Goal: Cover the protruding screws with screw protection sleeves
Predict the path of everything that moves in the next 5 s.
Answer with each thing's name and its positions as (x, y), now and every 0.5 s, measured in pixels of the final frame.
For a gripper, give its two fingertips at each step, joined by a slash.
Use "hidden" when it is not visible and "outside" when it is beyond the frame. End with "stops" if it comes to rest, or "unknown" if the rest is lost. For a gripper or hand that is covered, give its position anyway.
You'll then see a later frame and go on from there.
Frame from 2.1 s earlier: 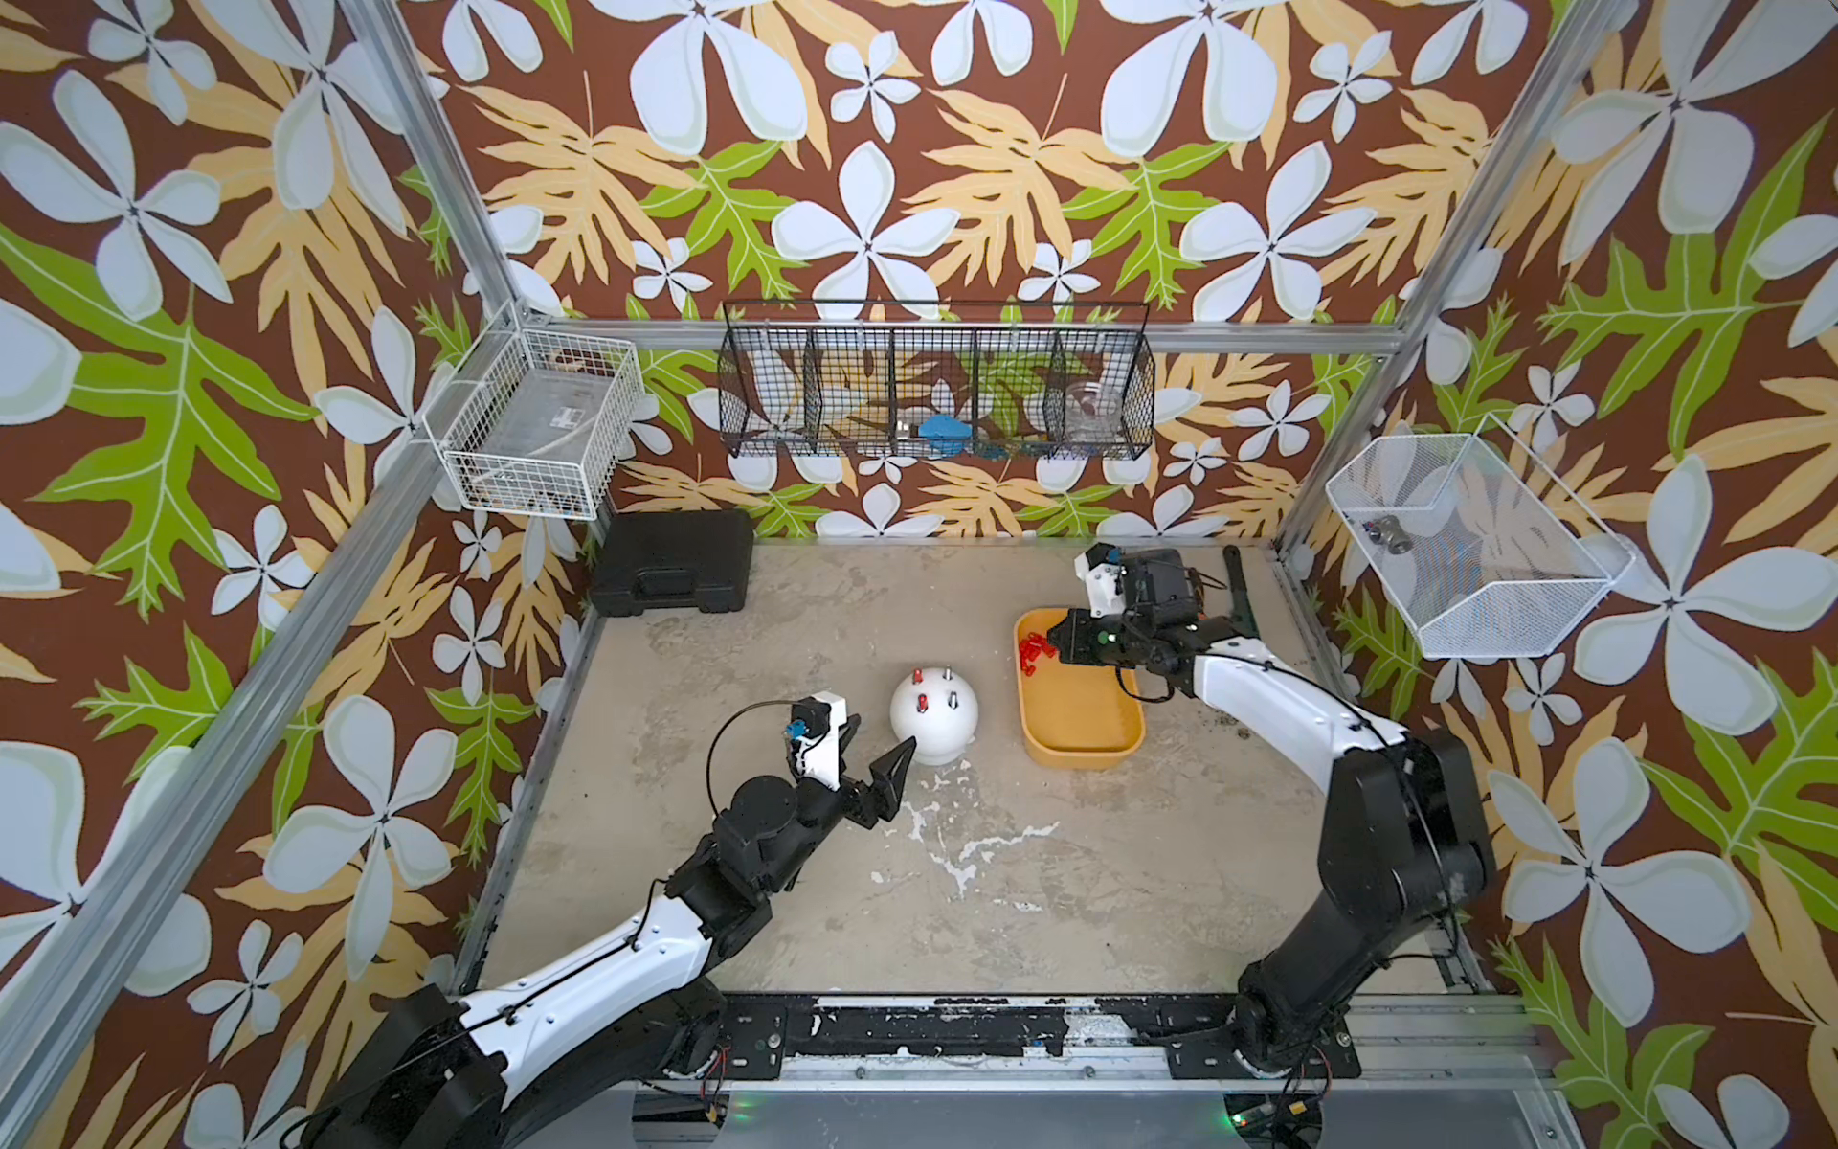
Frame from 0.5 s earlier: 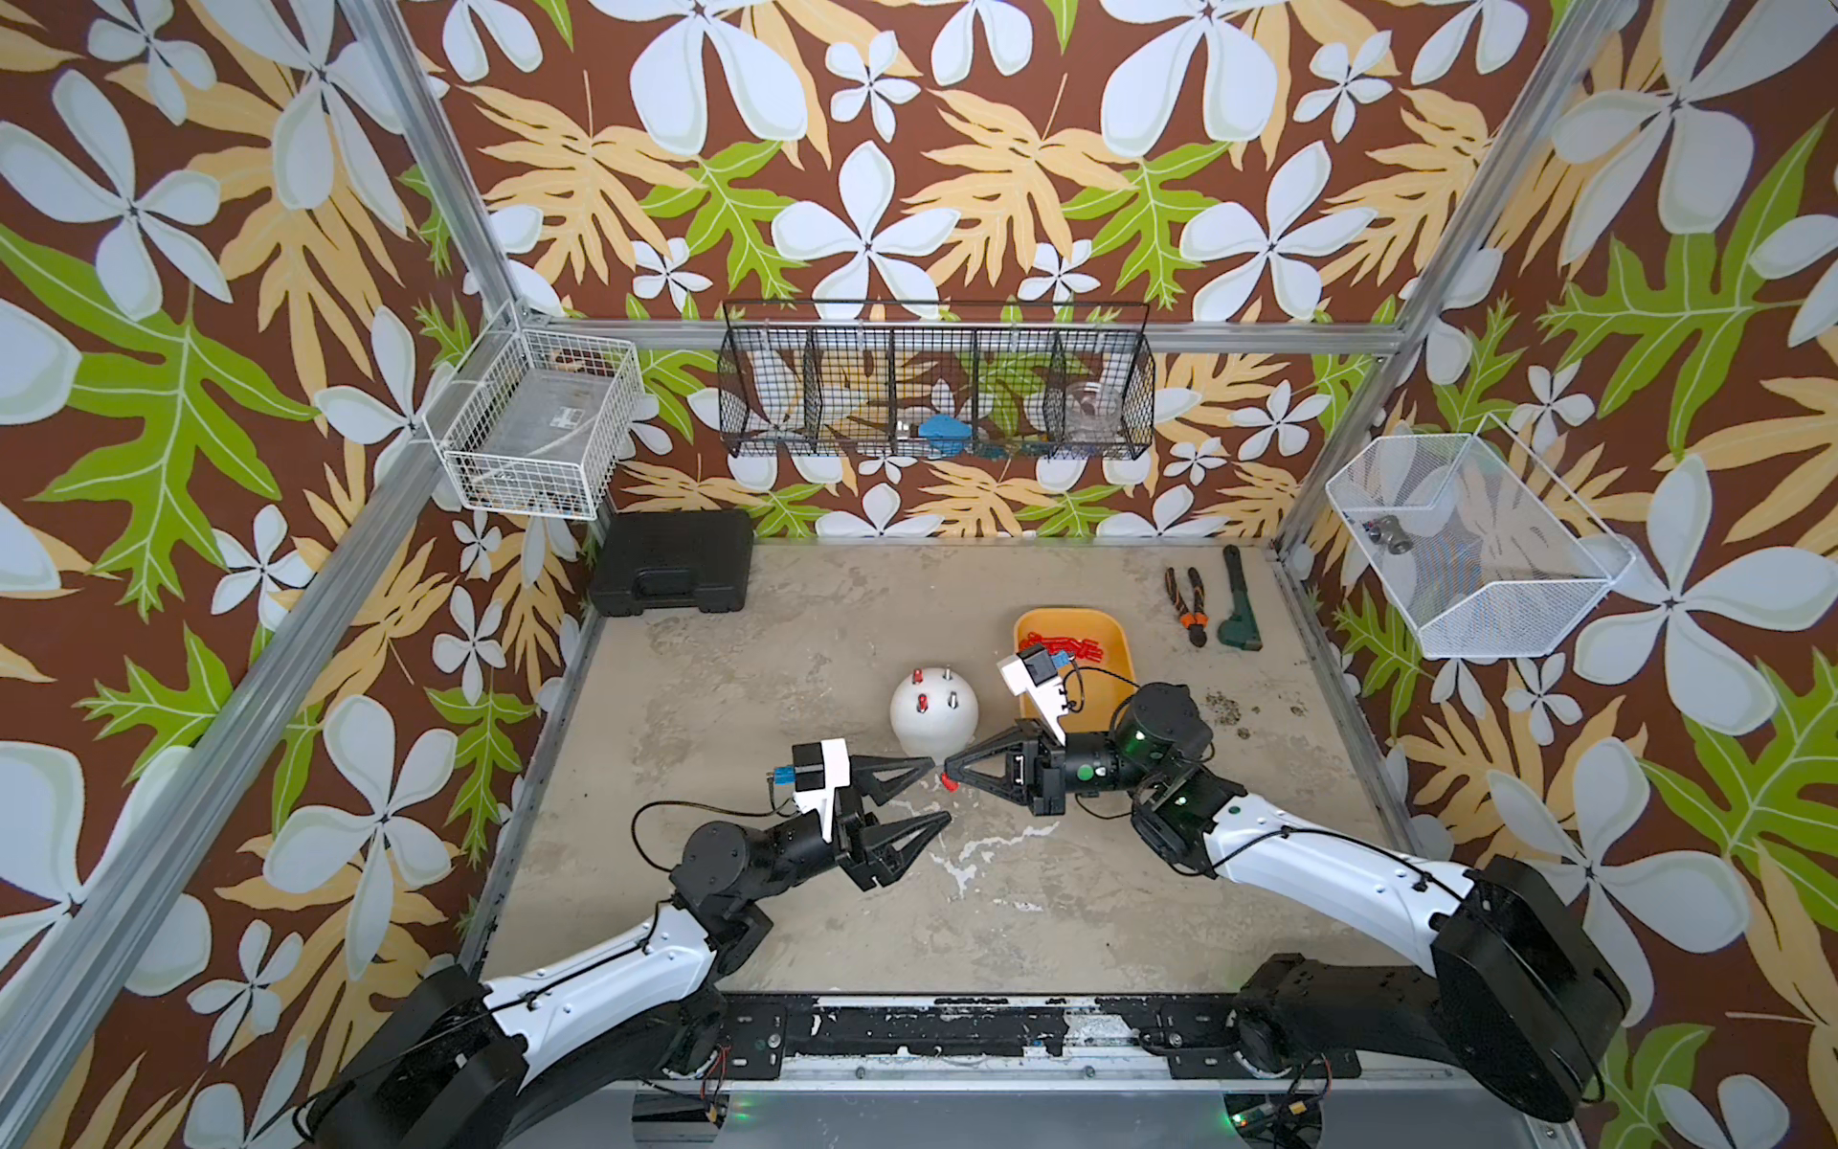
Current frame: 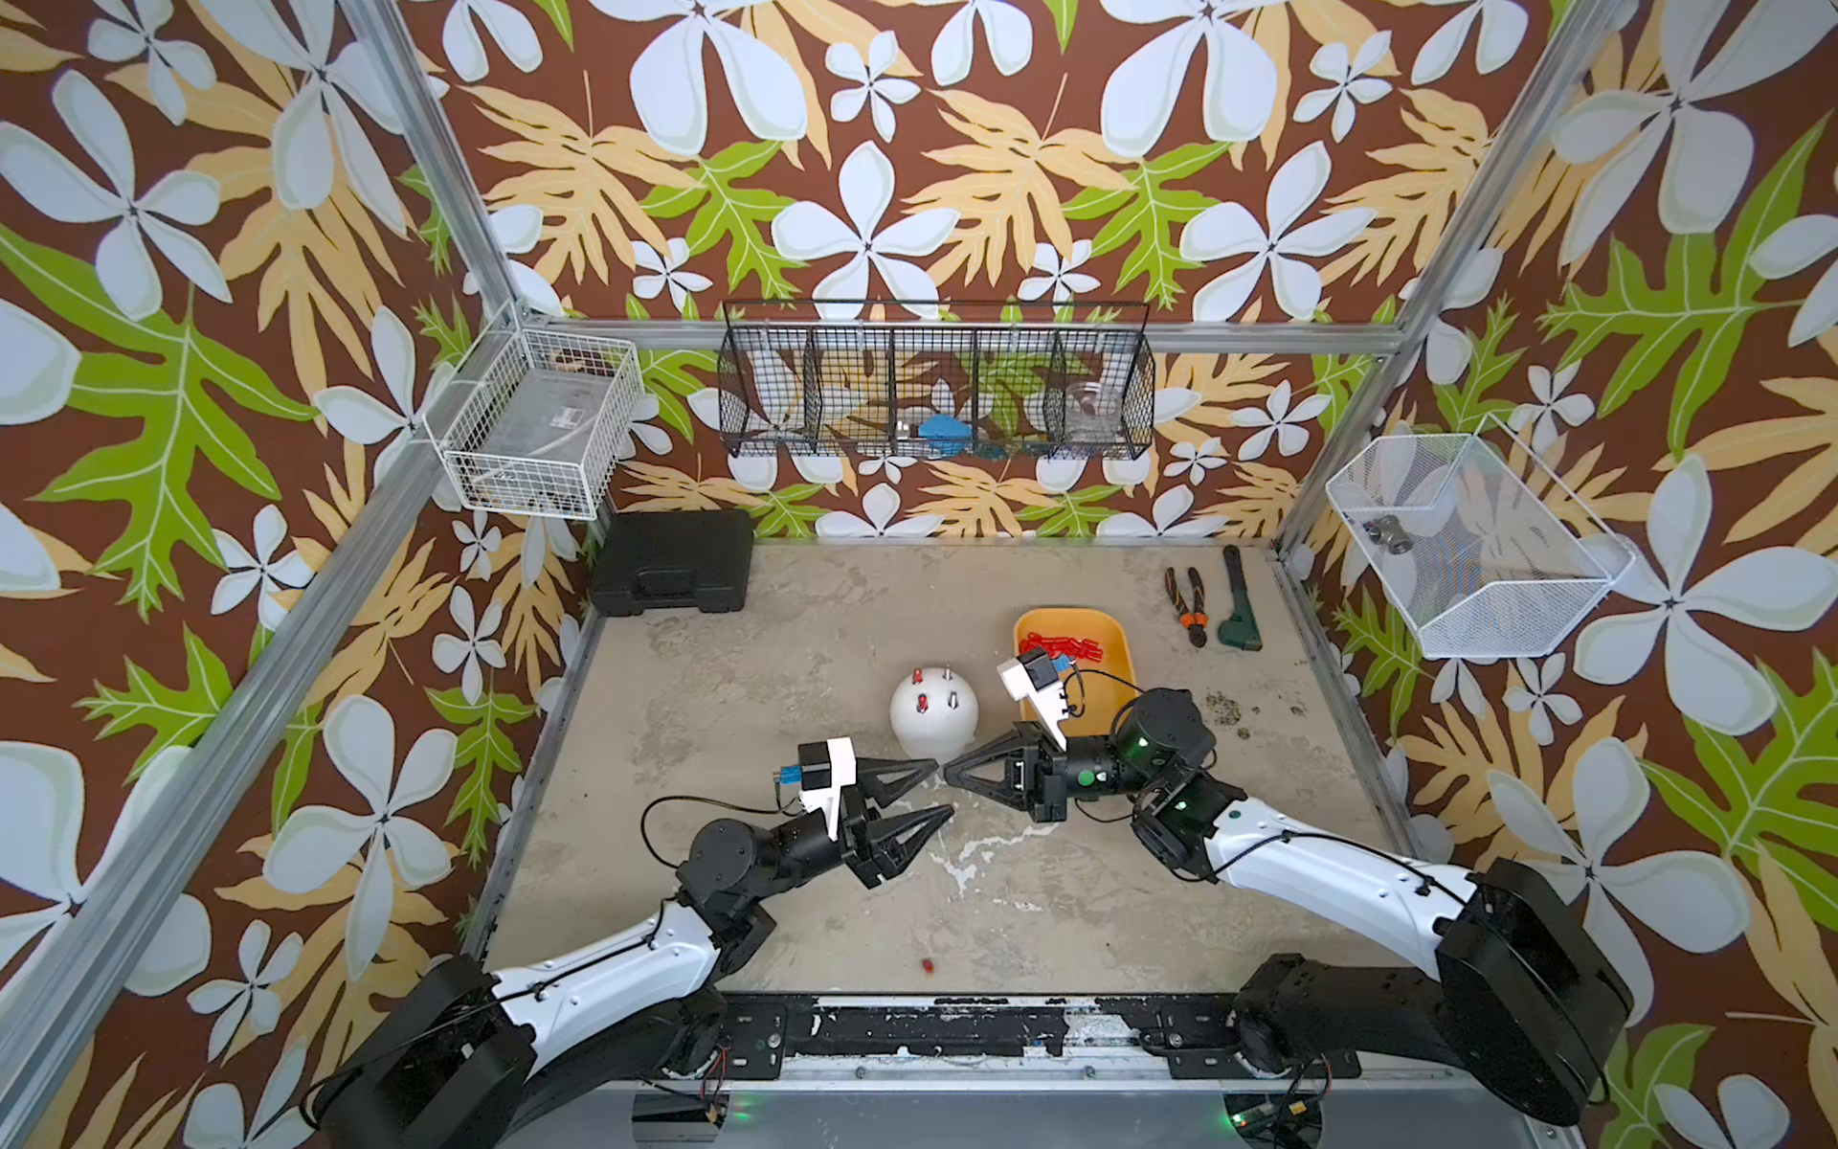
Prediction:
red screw sleeve: (928, 965) (954, 1140) hidden hidden hidden hidden hidden hidden hidden hidden hidden
robot's left gripper: (935, 764)/(950, 807) (881, 762)/(912, 786) (839, 738)/(886, 745) (900, 701)/(942, 714) (900, 707)/(942, 721) (896, 714)/(938, 728) stops
robot's right gripper: (947, 773)/(947, 772) (975, 778)/(978, 775) (1041, 646)/(1060, 647) (1050, 607)/(1066, 610) (1034, 652)/(1049, 654) (1020, 667)/(1034, 668) (1036, 661)/(1038, 661) (1037, 666)/(1040, 666) (1041, 660)/(1060, 660) (1065, 681)/(1088, 681) (1083, 682)/(1112, 682)

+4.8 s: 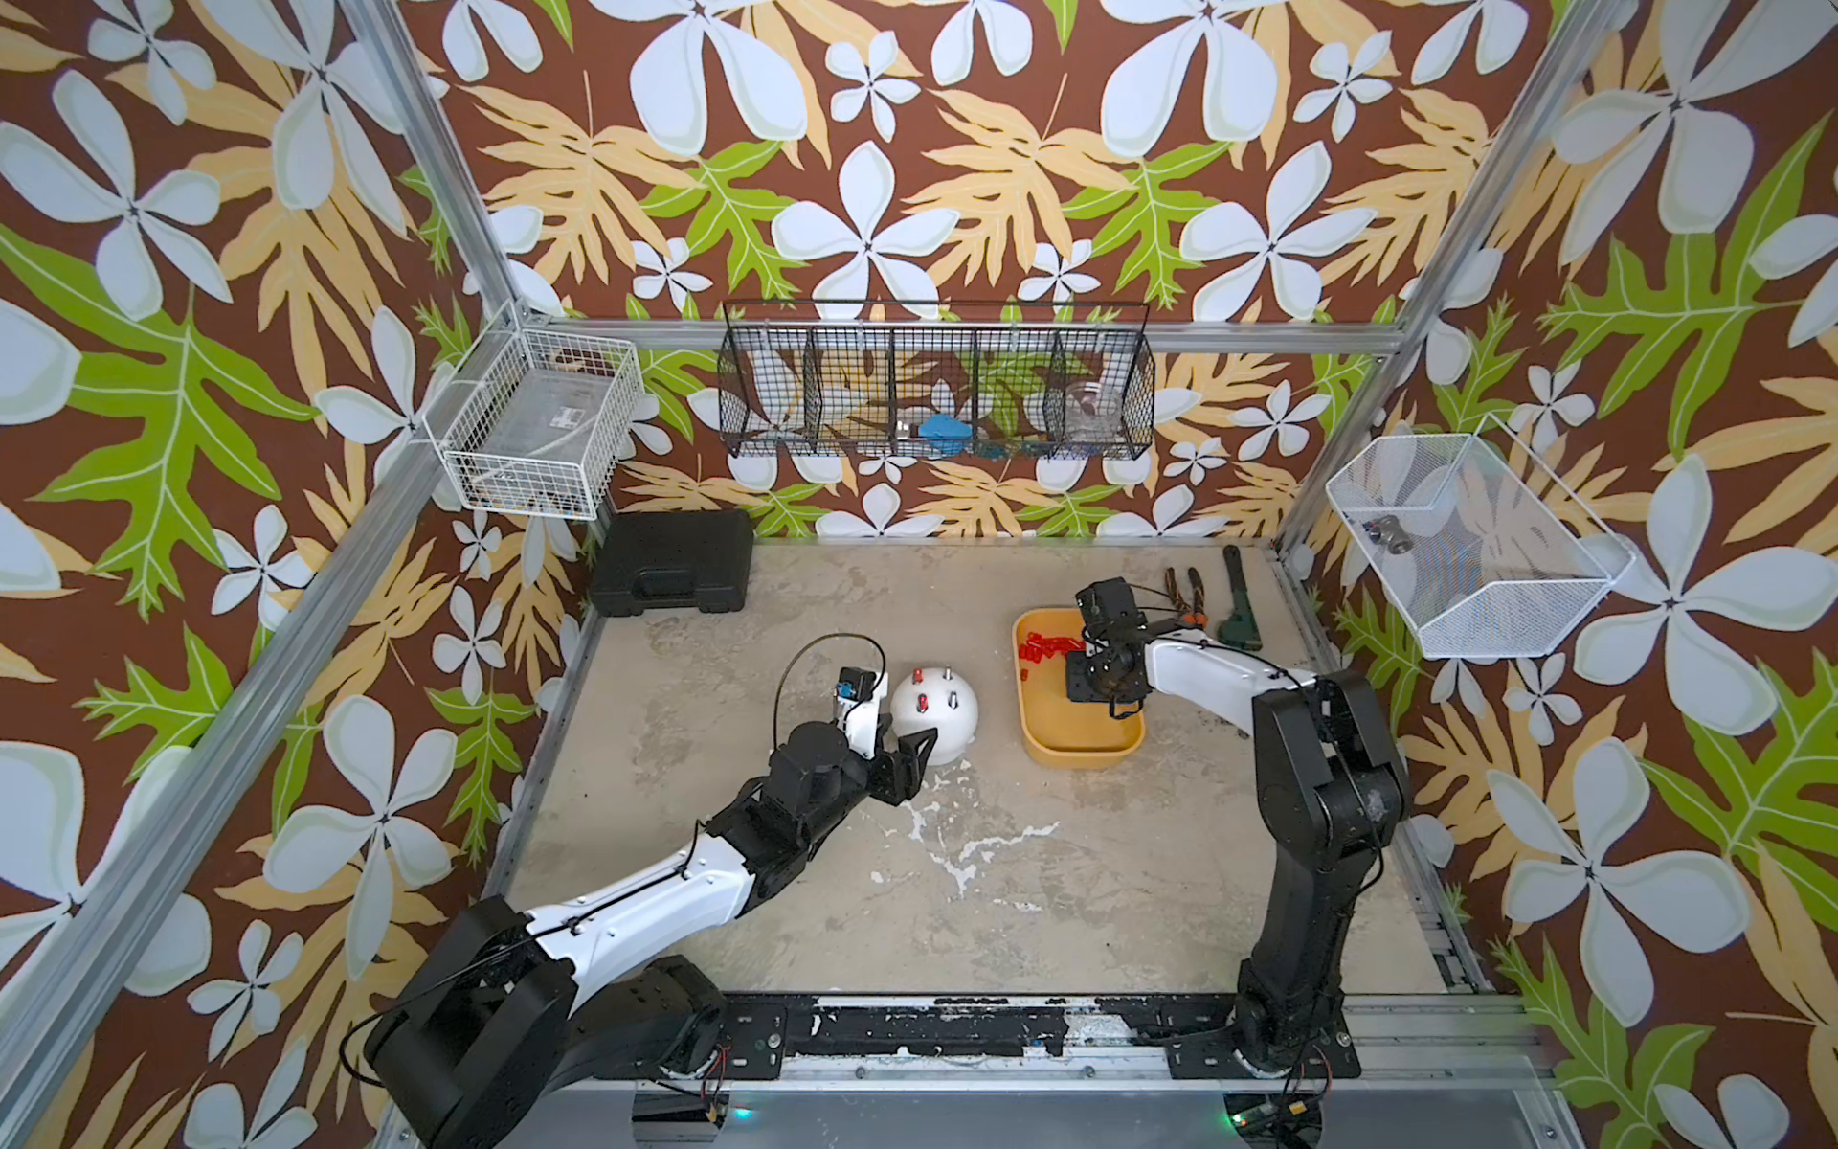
robot's left gripper: (891, 717)/(935, 732) (892, 720)/(936, 734) (892, 720)/(935, 734) (891, 718)/(934, 732) (870, 725)/(914, 739) (835, 761)/(880, 774) (843, 762)/(887, 777) (846, 763)/(891, 779) (942, 809)/(973, 847) (976, 844)/(985, 891) (988, 848)/(991, 876)
robot's right gripper: (1076, 685)/(1103, 686) (1084, 689)/(1111, 689) (1081, 685)/(1082, 685) (1084, 679)/(1085, 679) (1032, 702)/(1034, 702) (1008, 833)/(1010, 832) (987, 831)/(988, 830) (965, 838)/(987, 815) (1056, 788)/(1080, 780) (1066, 783)/(1092, 774) (1071, 783)/(1097, 771)

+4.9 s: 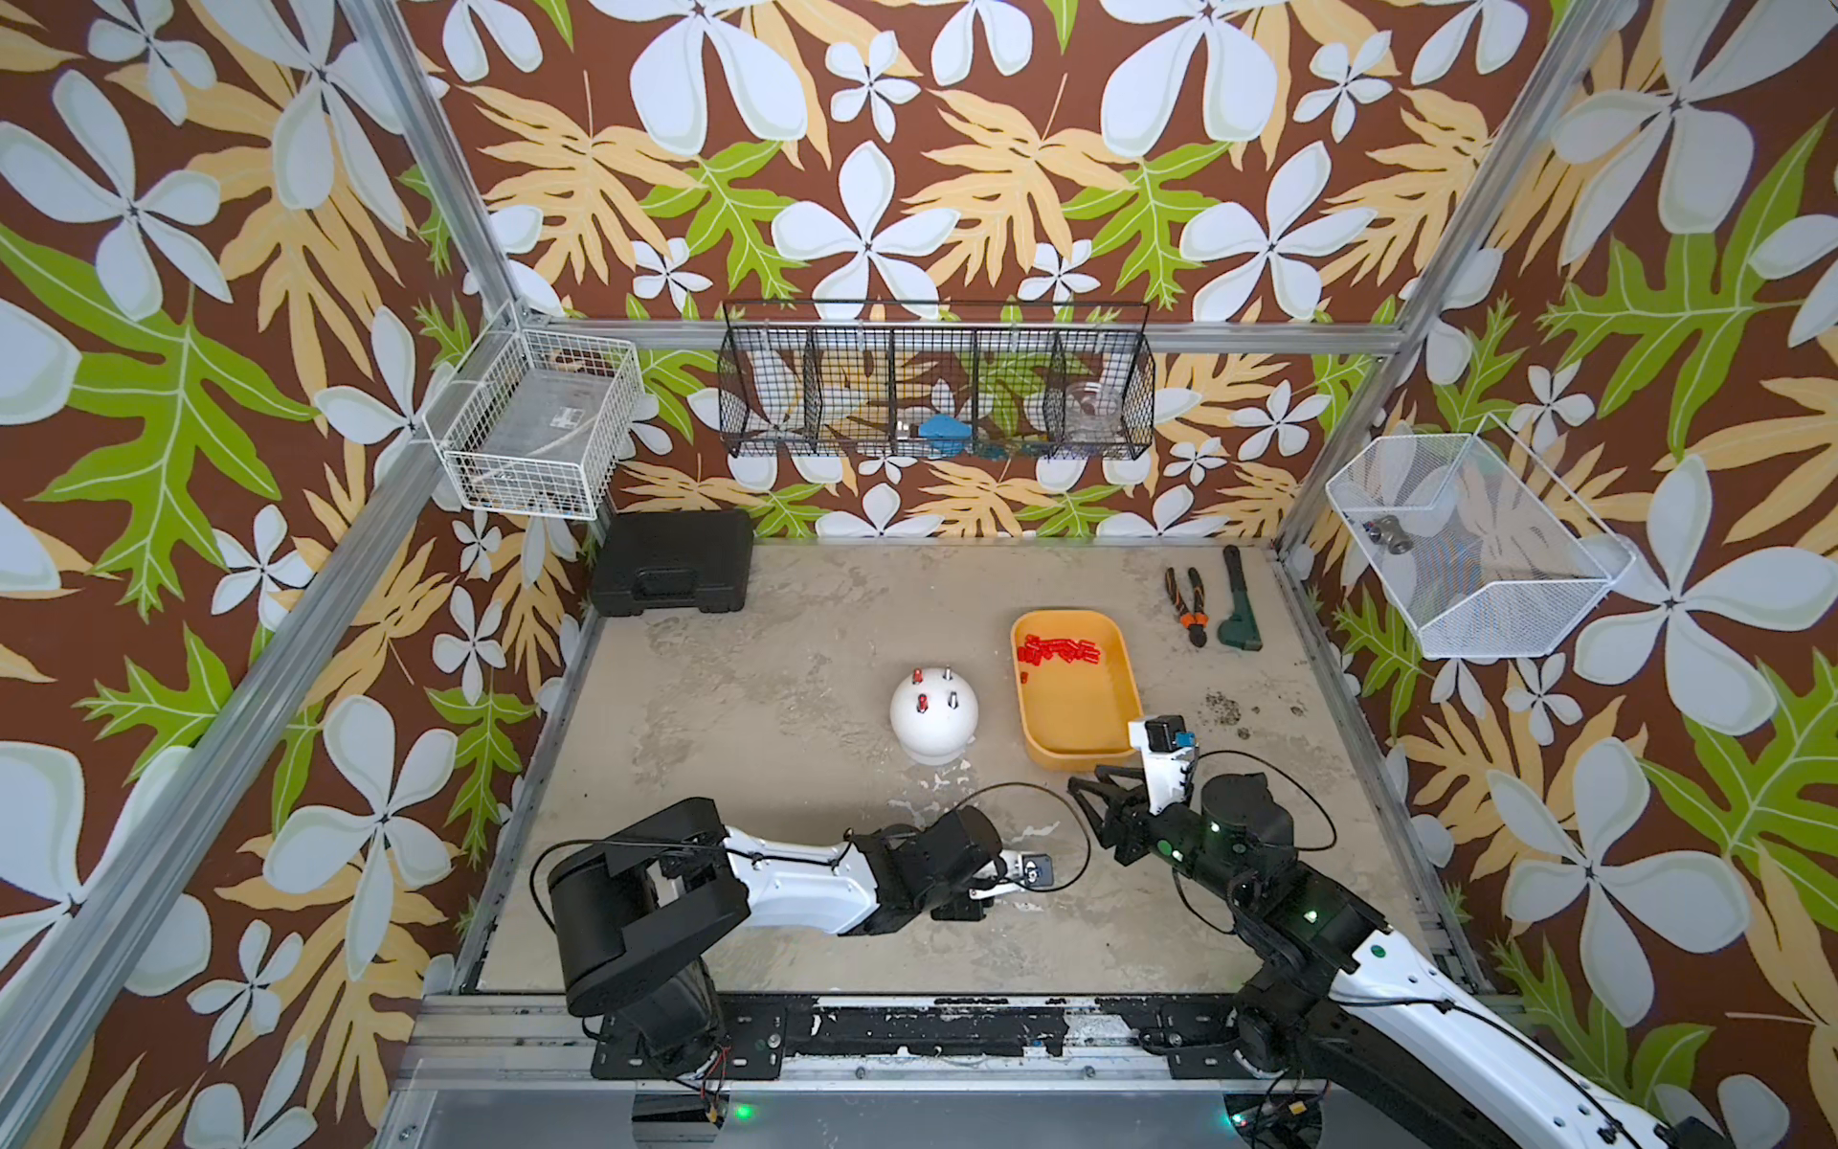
robot's left gripper: (987, 847)/(990, 878) (980, 860)/(982, 874) (981, 834)/(988, 864) (966, 846)/(970, 877) (963, 850)/(961, 882) (976, 852)/(974, 872) (976, 852)/(976, 874) (973, 860)/(976, 881) (976, 873)/(976, 877) (999, 835)/(1000, 839) (922, 790)/(925, 791)
robot's right gripper: (1070, 783)/(1096, 772) (1078, 779)/(1105, 767) (1080, 778)/(1107, 766) (1088, 777)/(1116, 763) (1098, 775)/(1126, 761) (1103, 776)/(1131, 761) (1106, 775)/(1135, 760) (1113, 773)/(1141, 758) (1115, 773)/(1143, 758) (1107, 773)/(1135, 758) (1062, 771)/(1088, 756)

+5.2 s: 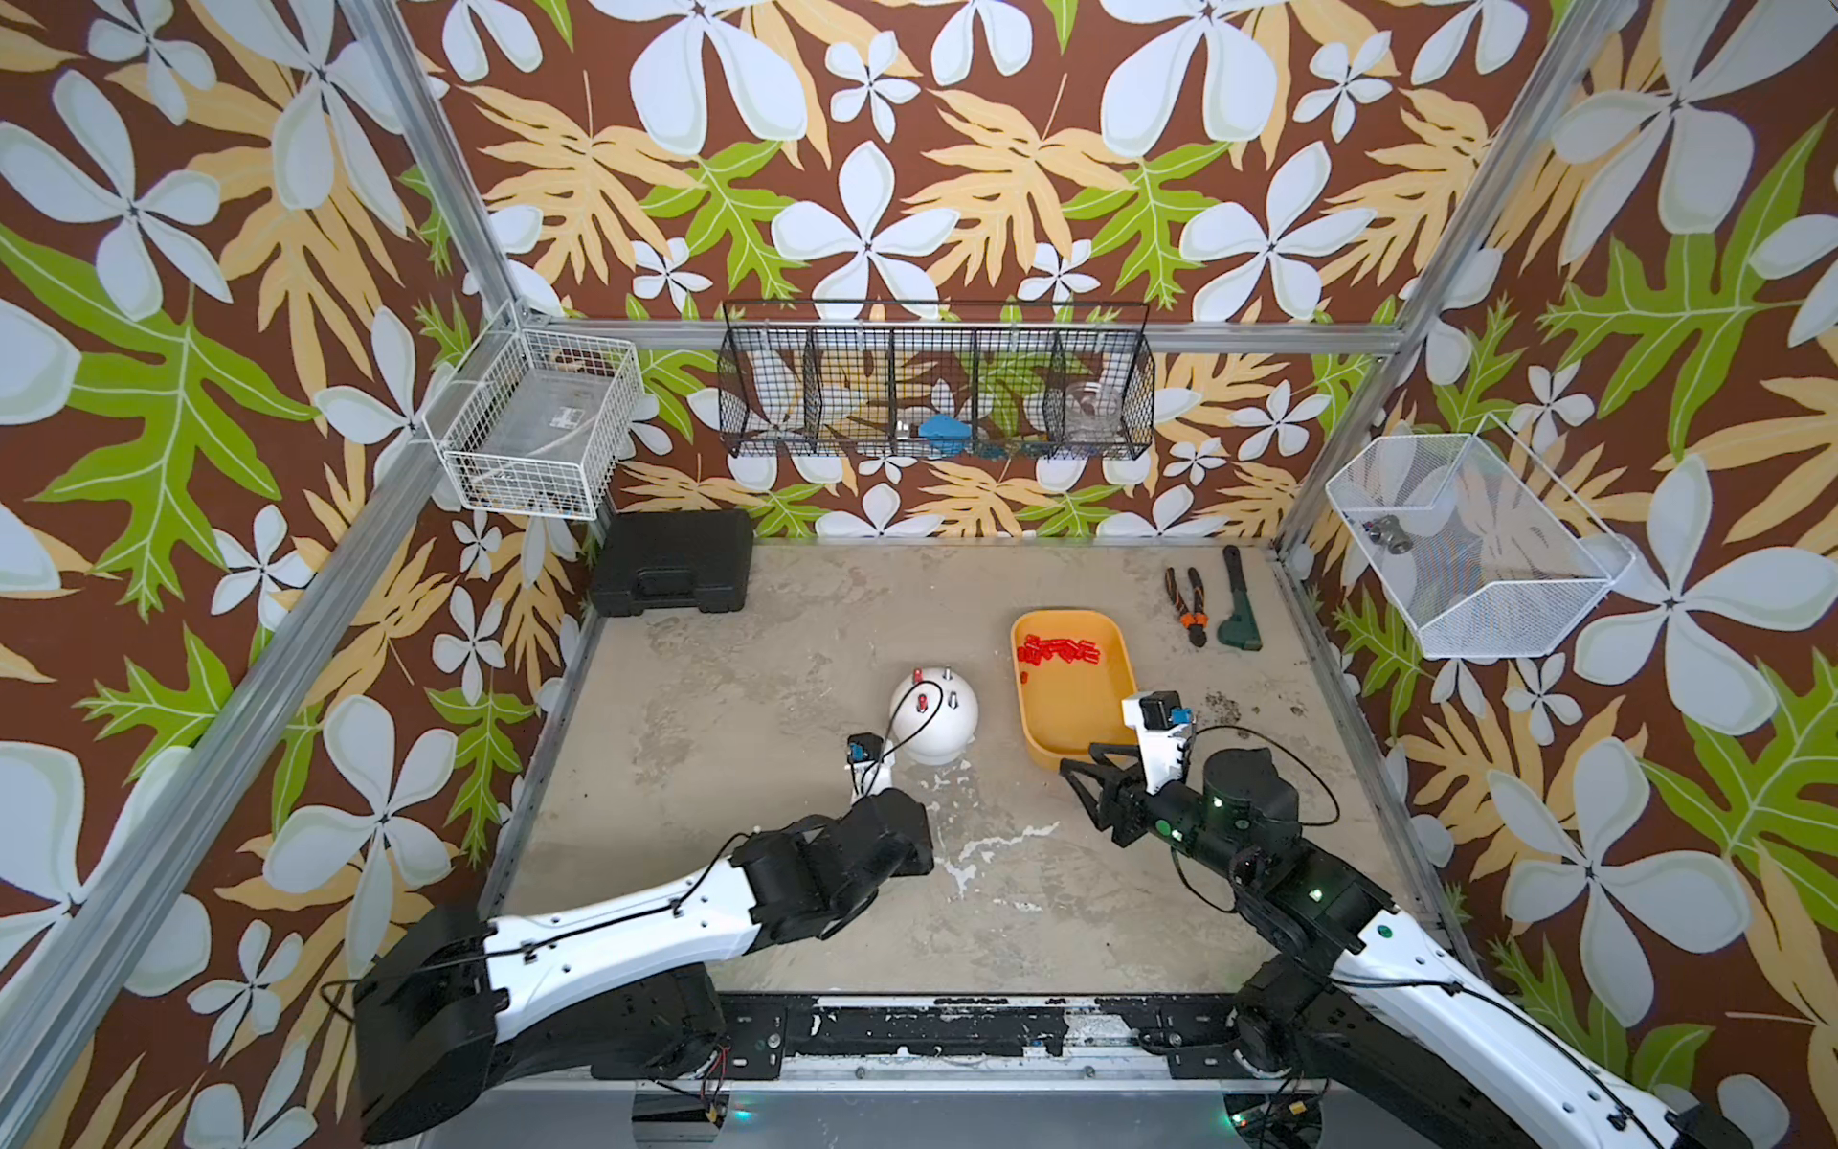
red screw sleeve: hidden hidden hidden (896, 847) (896, 847) hidden hidden hidden hidden hidden (945, 669)
robot's left gripper: (917, 816)/(921, 815) (906, 841)/(909, 840) (894, 846)/(916, 840) (835, 775)/(864, 761) (754, 739)/(788, 727) (737, 721)/(783, 713) (742, 722)/(787, 716) (744, 723)/(790, 718) (746, 724)/(791, 718) (746, 723)/(791, 718) (809, 732)/(844, 733)
robot's right gripper: (1062, 764)/(1090, 750) (1069, 749)/(1099, 734) (1068, 751)/(1098, 736) (1024, 771)/(1046, 756) (917, 823)/(939, 810) (894, 823)/(917, 814) (890, 837)/(911, 828) (890, 846)/(905, 839) (891, 843)/(899, 840) (882, 796)/(889, 794) (931, 663)/(936, 662)

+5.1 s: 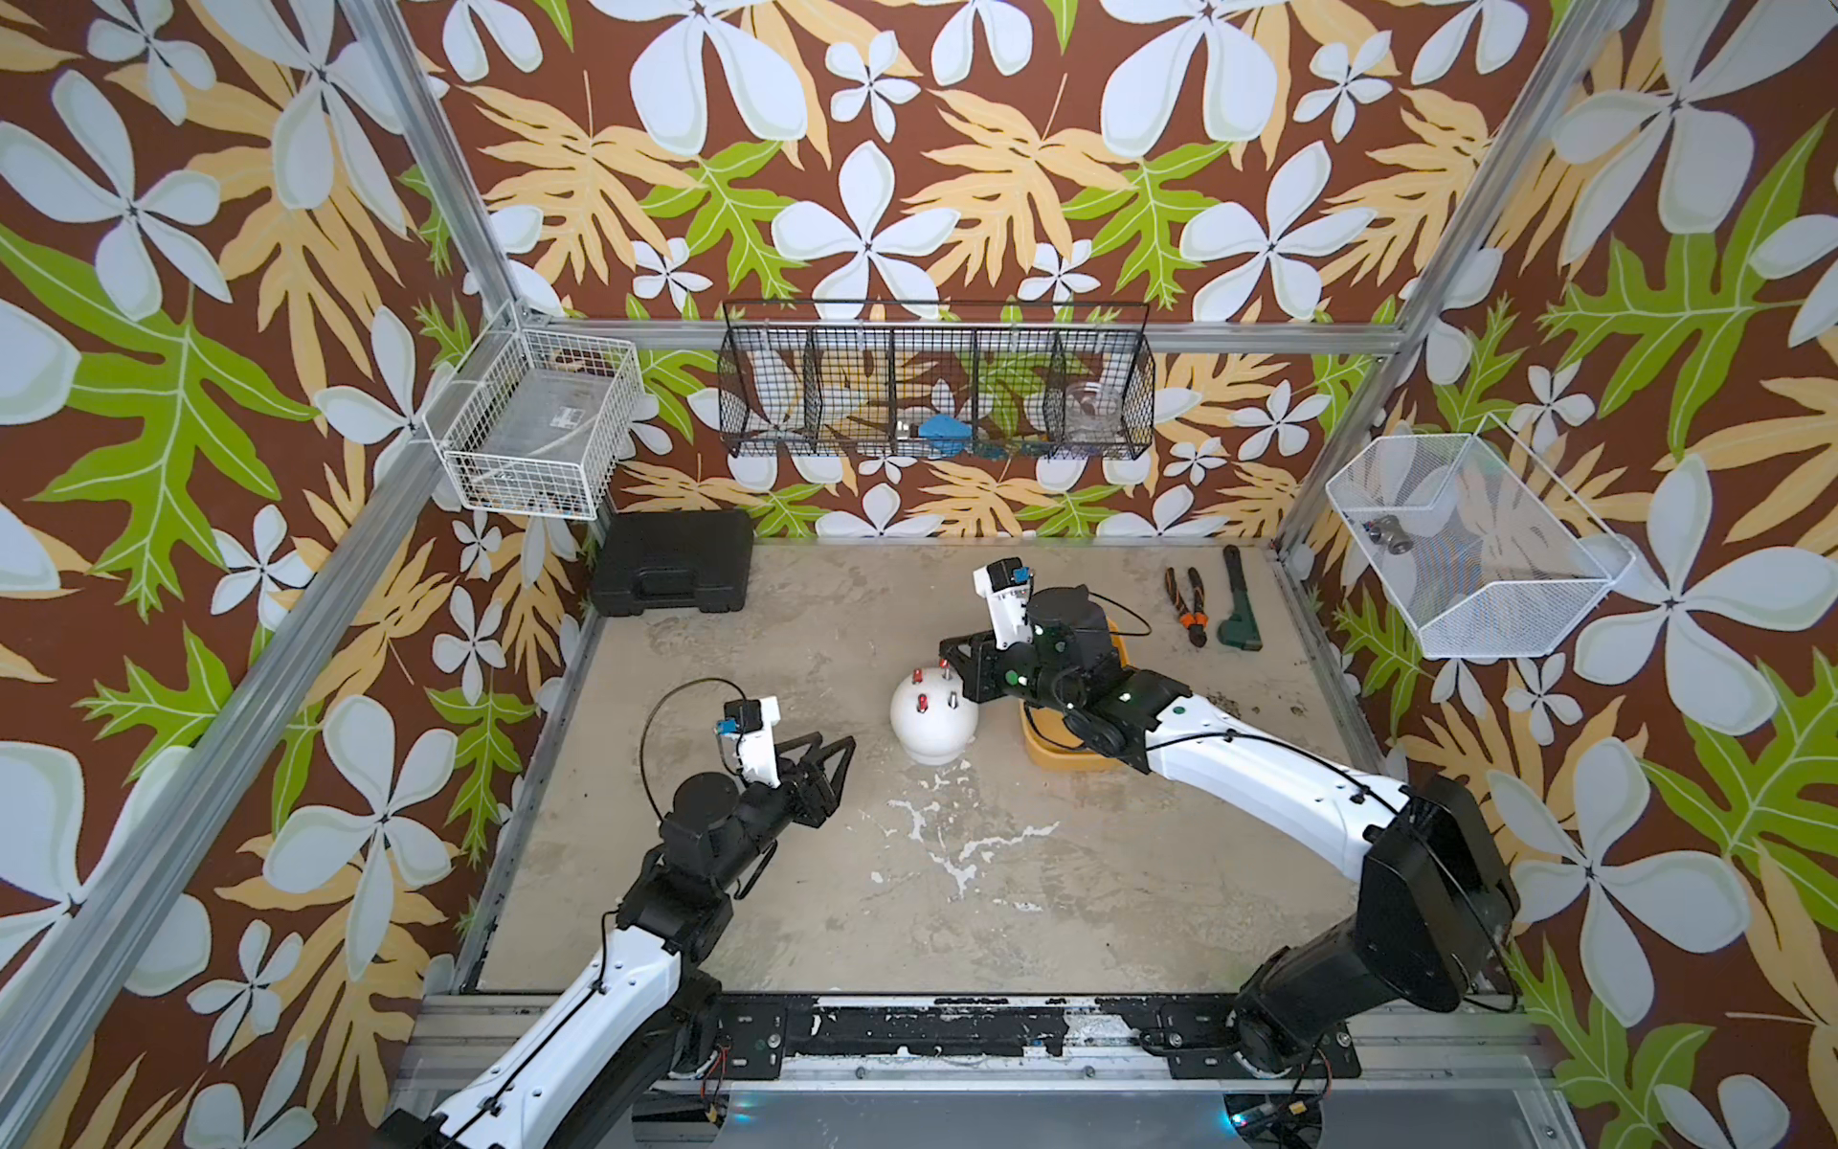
robot's left gripper: (821, 736)/(852, 741) (850, 747)/(875, 765) (855, 750)/(881, 774) stops
robot's right gripper: (940, 647)/(945, 647) (953, 656)/(957, 654) (961, 675)/(965, 673) stops

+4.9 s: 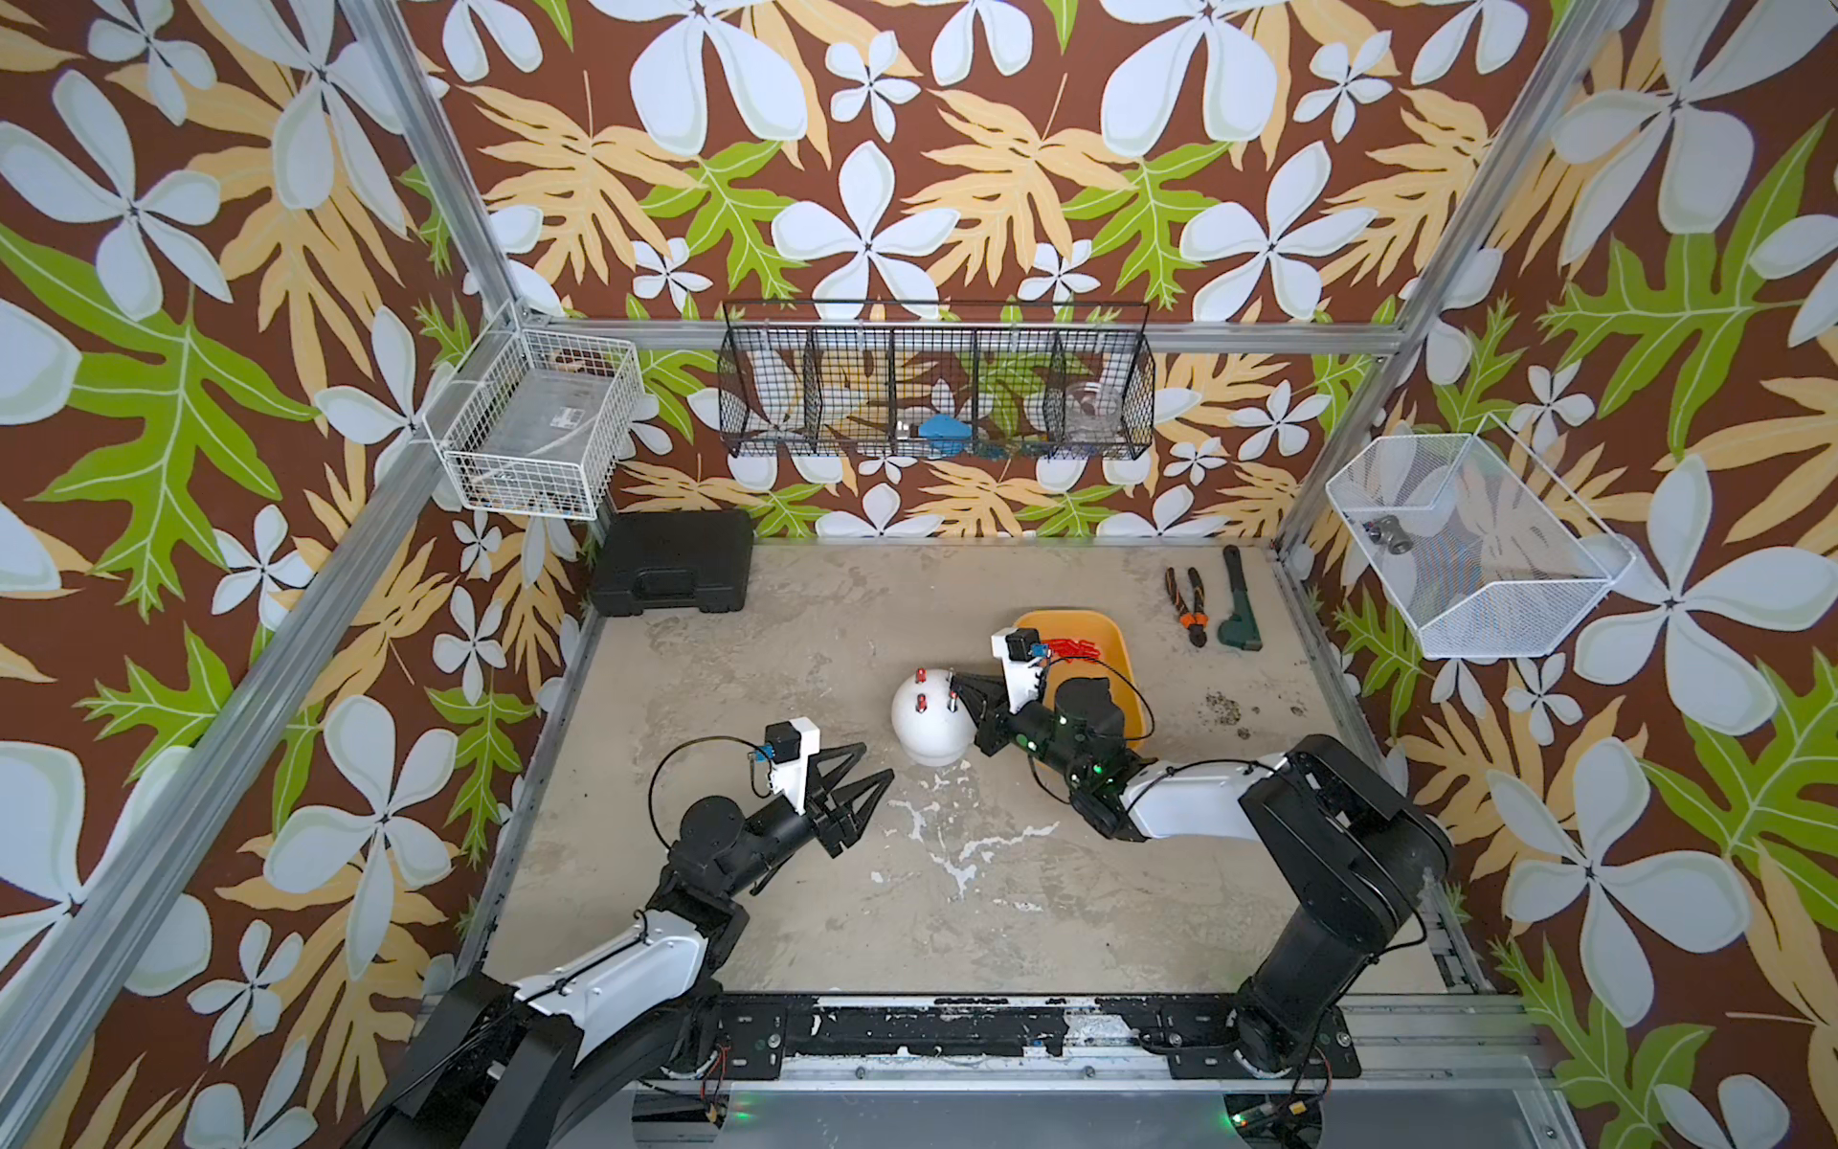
red screw sleeve: (951, 684) (954, 689) (951, 695) (945, 701) (936, 707) (932, 707) (928, 711) (930, 716) stops
robot's right gripper: (953, 681)/(956, 679) (955, 690)/(959, 688) (956, 697)/(959, 694) (948, 701)/(952, 698) (939, 705)/(943, 701) (934, 707)/(937, 703) (926, 711)/(930, 707) (931, 717)/(934, 713) (931, 724)/(937, 717) stops

